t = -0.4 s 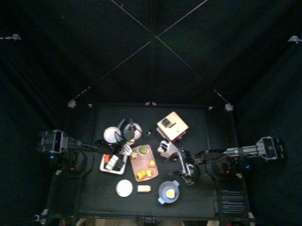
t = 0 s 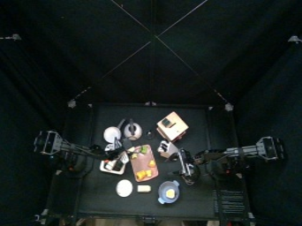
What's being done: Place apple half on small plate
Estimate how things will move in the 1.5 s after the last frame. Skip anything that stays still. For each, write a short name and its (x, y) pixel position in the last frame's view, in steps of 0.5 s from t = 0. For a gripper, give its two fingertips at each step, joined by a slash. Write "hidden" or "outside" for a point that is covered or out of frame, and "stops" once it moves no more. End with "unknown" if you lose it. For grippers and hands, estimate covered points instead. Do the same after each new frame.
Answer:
toy apple half: (131, 151) (127, 176) (127, 184) (127, 185)
robot's left gripper: (131, 148)/(135, 157) (129, 176)/(127, 187) (130, 182)/(127, 192) (130, 182)/(127, 192)

